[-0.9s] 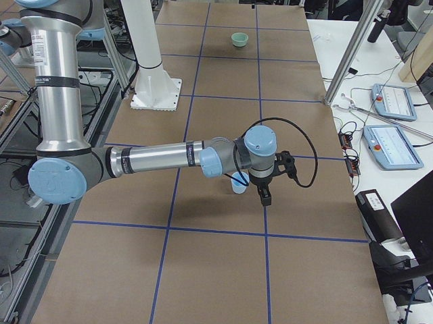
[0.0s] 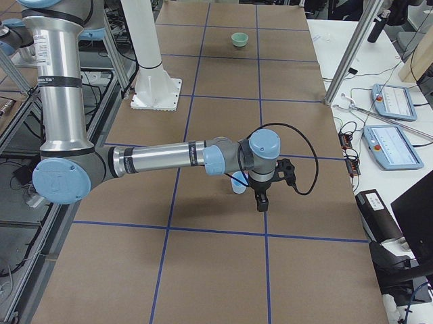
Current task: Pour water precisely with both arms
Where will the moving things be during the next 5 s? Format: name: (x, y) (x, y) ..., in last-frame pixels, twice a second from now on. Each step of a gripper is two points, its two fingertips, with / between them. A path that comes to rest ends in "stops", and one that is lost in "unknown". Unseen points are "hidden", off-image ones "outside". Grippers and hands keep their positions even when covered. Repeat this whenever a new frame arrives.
robot's right gripper: (255, 186)/(260, 208) (254, 189)/(259, 211) (249, 196)/(251, 219) (248, 197)/(249, 219) (250, 196)/(250, 218) (252, 196)/(253, 218) stops

